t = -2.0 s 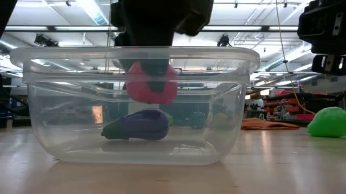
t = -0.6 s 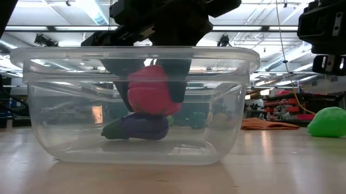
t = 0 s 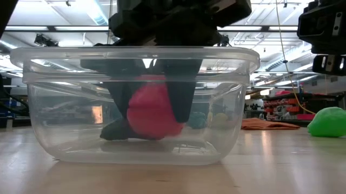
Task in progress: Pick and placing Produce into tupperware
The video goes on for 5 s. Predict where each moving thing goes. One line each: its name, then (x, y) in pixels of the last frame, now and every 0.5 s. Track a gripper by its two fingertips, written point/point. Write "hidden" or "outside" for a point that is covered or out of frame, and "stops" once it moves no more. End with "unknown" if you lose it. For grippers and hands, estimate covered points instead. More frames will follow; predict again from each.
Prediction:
pink toy peach: (156, 109) (167, 121) stops
robot's left gripper: (136, 126)/(181, 119) (150, 108)/(193, 95) (203, 8)/outside (232, 24)/(257, 6) (201, 25)/(207, 19) (150, 48)/(151, 47) (129, 51)/(129, 50) (127, 31)/(127, 31) (125, 34)/(125, 34) stops
robot's right gripper: (302, 18)/(300, 33) (302, 18)/(300, 33) (302, 16)/(300, 32) (301, 17)/(299, 32) (302, 18)/(299, 33) (287, 26)/(285, 39) (259, 46)/(259, 56) (241, 40)/(242, 48) (281, 55)/(281, 63) (317, 81)/(312, 93) (334, 106)/(315, 112)

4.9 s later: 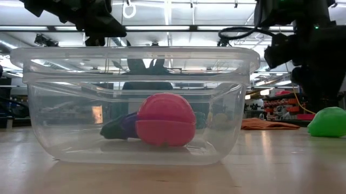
green toy pear: (329, 122) (329, 122) (329, 122) (330, 122) (330, 122) (324, 119) (295, 98) (261, 62) (224, 43) (179, 34) (169, 58)
robot's right gripper: (330, 102)/(316, 109) outside/(317, 123) outside/(326, 133) outside/(331, 134) outside/(338, 134) outside/(338, 133) (299, 105)/(294, 110) (274, 62)/(267, 71) (231, 47)/(225, 59) (185, 38)/(183, 53) (175, 68)/(175, 79)

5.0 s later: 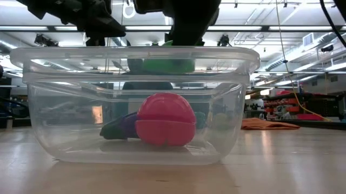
green toy pear: (169, 58) (164, 65) (160, 73) (162, 81) (165, 89) (168, 96) (176, 109) (183, 117) stops
robot's left gripper: (125, 35)/(125, 32) (124, 36)/(124, 33) (123, 37)/(123, 35) (123, 38)/(123, 36) (123, 37)/(123, 36) (123, 37)/(123, 36) (123, 38)/(123, 36) (123, 38)/(123, 35) (120, 38)/(120, 36) (115, 30)/(115, 27) (117, 35)/(117, 33)
robot's right gripper: (175, 68)/(175, 79) (163, 86)/(166, 93) (173, 83)/(159, 87) (167, 88)/(153, 87) (178, 102)/(162, 100) (181, 111)/(163, 108) (189, 105)/(166, 101) (177, 45)/(166, 51) (187, 46)/(184, 51) (233, 64)/(231, 68) (256, 85)/(253, 86)

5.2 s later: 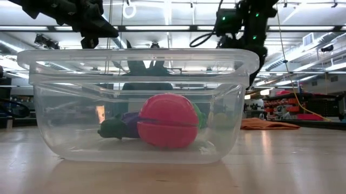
yellow toy lemon: (220, 121) (220, 121) (220, 121) (220, 121) (220, 121) (220, 121) (220, 121) (220, 121) (220, 121) (220, 120) (224, 111)
robot's right gripper: (245, 90)/(244, 91) (231, 99)/(232, 100) (215, 100)/(219, 101) (211, 106)/(219, 108) (217, 113)/(228, 114) (212, 115)/(223, 117) (210, 120)/(222, 122) (212, 120)/(221, 121) (216, 121)/(223, 121) (217, 121)/(221, 121) (218, 102)/(222, 103)

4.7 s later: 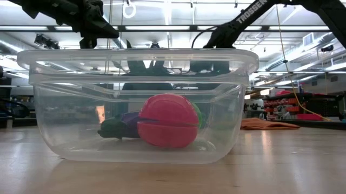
yellow toy lemon: (220, 119) (227, 105) (241, 75) (255, 39) (271, 6) (328, 2) (233, 10) (170, 18) (140, 36) (124, 65) (122, 81)
robot's left gripper: (118, 37)/(118, 36) (118, 37)/(118, 36) (118, 37)/(118, 36) (118, 37)/(118, 35) (115, 36)/(115, 35) (108, 41)/(108, 40) (107, 42)/(107, 41) (101, 50)/(101, 48) (99, 52)/(99, 50) (98, 53)/(98, 52) (97, 54)/(97, 52)
robot's right gripper: (219, 117)/(223, 117) (222, 91)/(225, 92) (240, 62)/(242, 64) (254, 40)/(254, 45) (272, 4)/(270, 16) outside/(336, 9) (217, 3)/(212, 23) (172, 11)/(171, 28) (140, 43)/(138, 55) (127, 65)/(125, 75) (121, 75)/(117, 83)

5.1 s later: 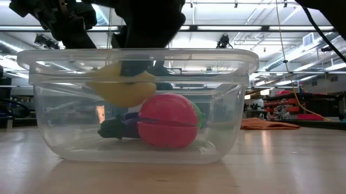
pink toy peach: (168, 121) (174, 121) (174, 121) (175, 121) stops
yellow toy lemon: (122, 84) (116, 99) (112, 99) (107, 107) (100, 118) (101, 123) (97, 122) (92, 122) stops
robot's right gripper: (126, 81)/(121, 89) (121, 100)/(117, 106) (117, 98)/(112, 105) (118, 97)/(113, 105) (120, 95)/(114, 105) (144, 92)/(136, 101) (177, 40)/(174, 49) (212, 47)/(210, 52) (246, 76)/(243, 79) (223, 91)/(221, 95) (217, 98)/(212, 101)

